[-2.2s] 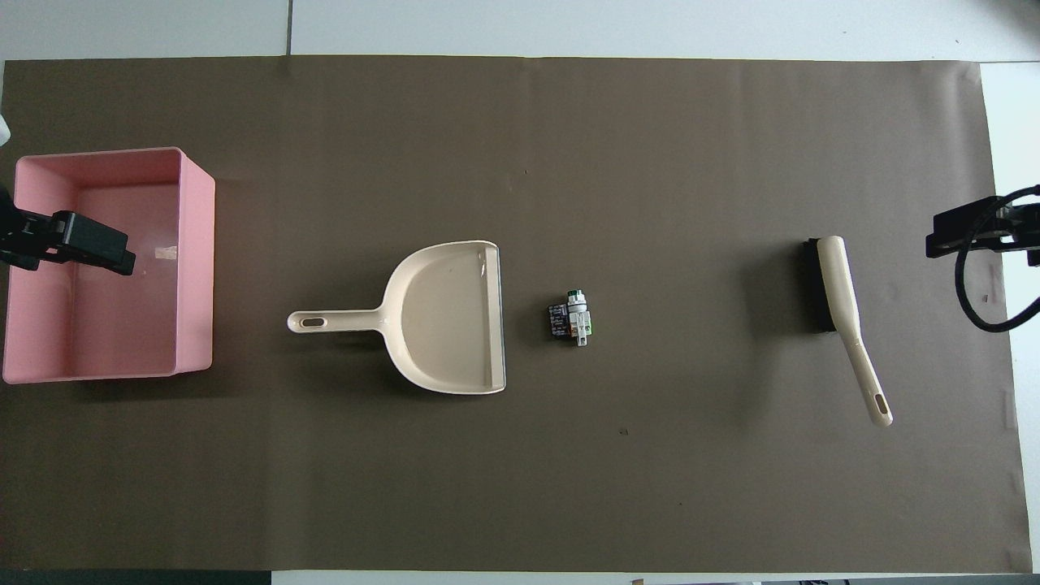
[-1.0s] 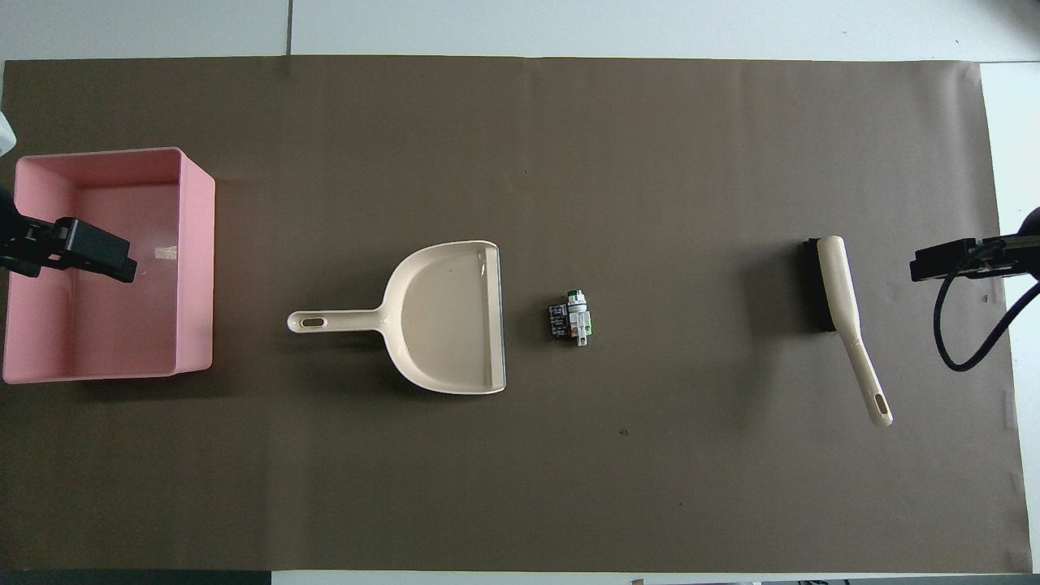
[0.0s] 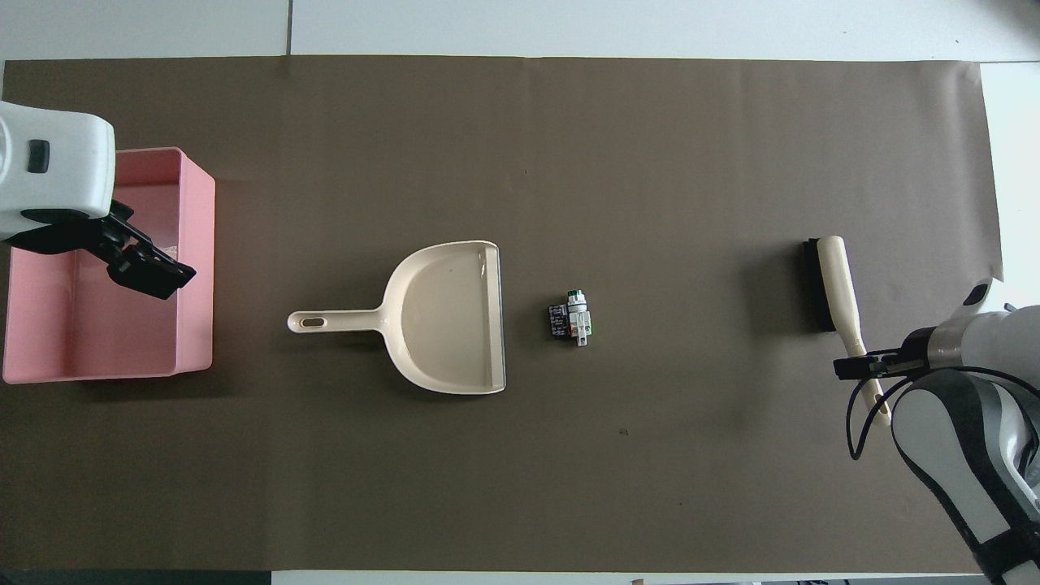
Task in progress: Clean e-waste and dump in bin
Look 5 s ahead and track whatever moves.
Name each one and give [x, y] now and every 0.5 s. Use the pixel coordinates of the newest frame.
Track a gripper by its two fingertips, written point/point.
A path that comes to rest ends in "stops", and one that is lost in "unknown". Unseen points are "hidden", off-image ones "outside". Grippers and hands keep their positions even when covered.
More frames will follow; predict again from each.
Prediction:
beige hand brush with black bristles: [843, 318] [843, 318] [844, 318] [845, 310] [784, 304] [685, 338] [640, 362] [629, 366] [617, 362] [603, 358] [563, 365]
grey and green push-button switch: [579, 318] [579, 318] [579, 318] [579, 318] [579, 318] [579, 318] [579, 318] [579, 318] [579, 318] [573, 320] [534, 328]
dark cylindrical capacitor: [559, 320] [559, 320] [559, 320] [559, 320] [559, 320] [559, 320] [559, 320] [559, 320] [559, 320] [554, 321] [514, 323]
robot's left gripper: [179, 273]/[120, 218] [249, 300]/[226, 232] [316, 328]/[307, 265] [351, 340]/[341, 282] [355, 346]/[346, 292] [350, 332]/[347, 311] [322, 315]/[323, 293] [356, 330]/[357, 309] stops
robot's right gripper: [898, 356]/[840, 365] [890, 364]/[837, 371] [867, 367]/[850, 369] [873, 362]/[857, 364] [806, 353]/[788, 354] [687, 396]/[670, 397] [654, 411]/[636, 412] [645, 413]/[627, 414] [634, 412]/[617, 413] [624, 401]/[608, 403] [584, 411]/[568, 412]

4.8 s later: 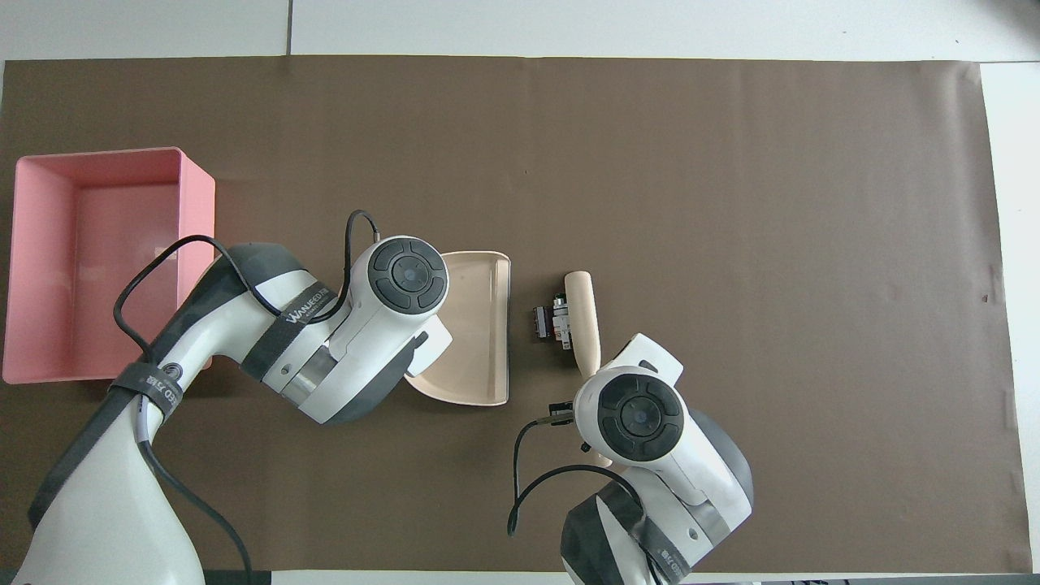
beige dustpan: [432, 327] [431, 327] [431, 327] [426, 312] [417, 304] [384, 287] [316, 276] [193, 259] [99, 271] [26, 282] [7, 274]
beige hand brush with black bristles: [587, 359] [513, 379] [471, 375] [499, 375] [550, 370] [728, 320] [842, 292] [861, 285] [858, 298] [853, 305] [849, 307]
grey and green push-button switch: [562, 322] [476, 340] [450, 343] [448, 327] [442, 320] [410, 305] [347, 295] [230, 280] [140, 294] [68, 303] [44, 304]
dark cylindrical capacitor: [543, 322] [455, 327] hidden [411, 302] [403, 297] [394, 284] [329, 274] [207, 257] [96, 265] [23, 270] [30, 269]
robot's left gripper: [356, 331]/[357, 310] [352, 329]/[353, 308] [353, 328]/[354, 307] [350, 317]/[350, 296] [345, 311]/[345, 290] [308, 296]/[308, 274] [230, 287]/[230, 263] [94, 280]/[94, 255] outside outside outside
robot's right gripper: [605, 404]/[588, 406] [525, 426]/[509, 427] [482, 425]/[465, 425] [510, 425]/[493, 425] [569, 421]/[552, 422] [742, 376]/[723, 375] [869, 346]/[851, 347] [888, 336]/[870, 337] [881, 350]/[864, 351] [878, 352]/[862, 353] [889, 349]/[860, 352]

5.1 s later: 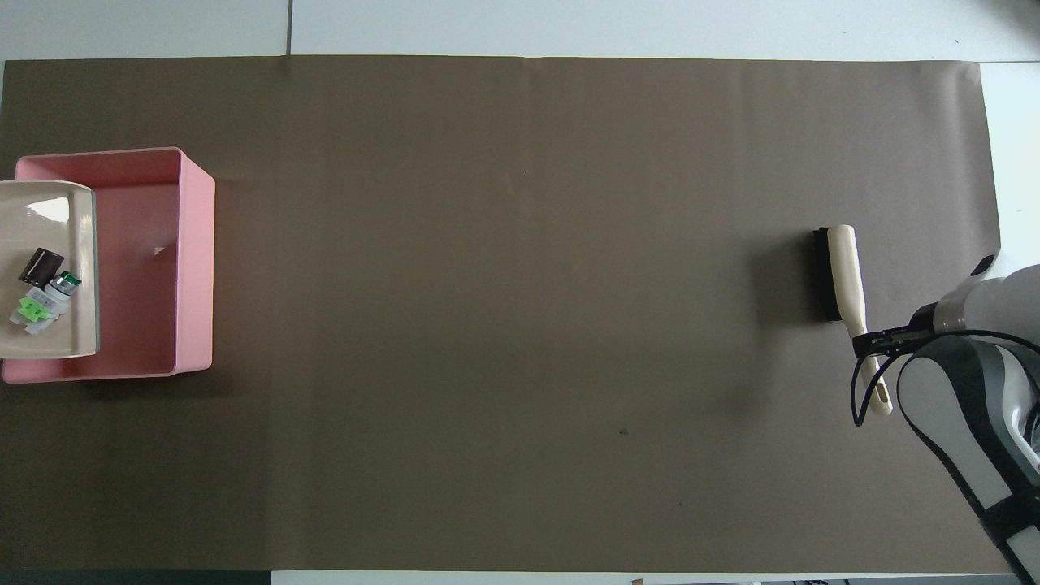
beige dustpan: [8, 270] [10, 258] [3, 256] [3, 260] [45, 259] [200, 283] [329, 305] [381, 315] [392, 318] stops
grey and green push-button switch: [44, 304] [145, 312] [156, 320] [156, 320] hidden [156, 320] hidden hidden hidden hidden [156, 320]
dark cylindrical capacitor: [41, 268] [169, 284] [174, 271] hidden hidden hidden hidden hidden hidden hidden hidden
robot's left gripper: outside outside outside outside outside [89, 265]/[99, 238] [271, 297]/[276, 275] [303, 320]/[305, 298] [317, 327]/[318, 305] [290, 338]/[261, 285] [190, 311]/[124, 284]
robot's right gripper: [902, 342]/[861, 347] [983, 277]/[906, 285] [1027, 273]/[934, 257] outside/[949, 236] outside/[948, 237] [1038, 253]/[943, 238] [1028, 253]/[932, 239] stops

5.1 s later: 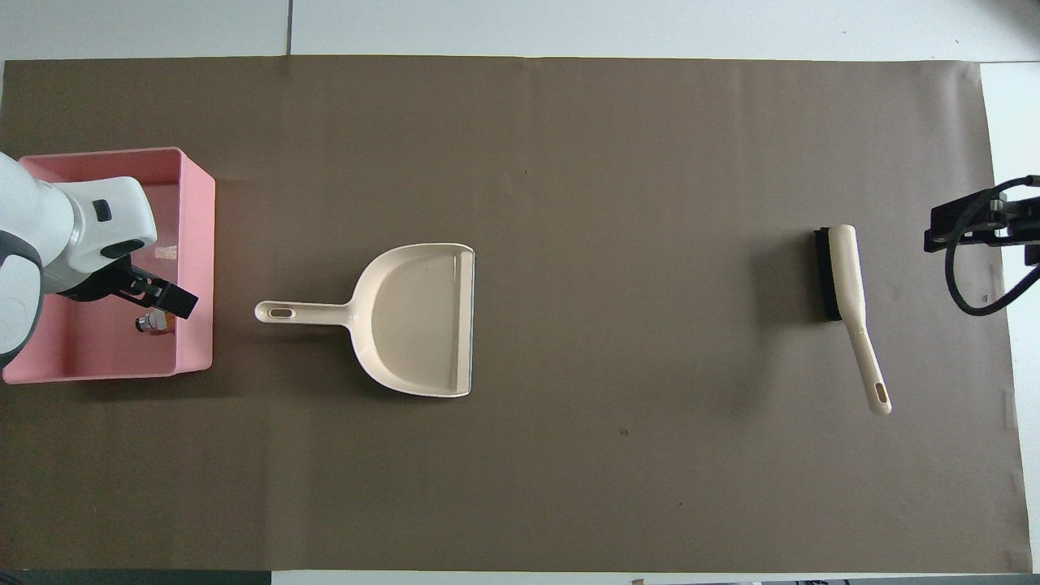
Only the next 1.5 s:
robot's left gripper: [182, 306]/[114, 282] [113, 256]/[26, 253] [90, 275]/outside [72, 277]/outside

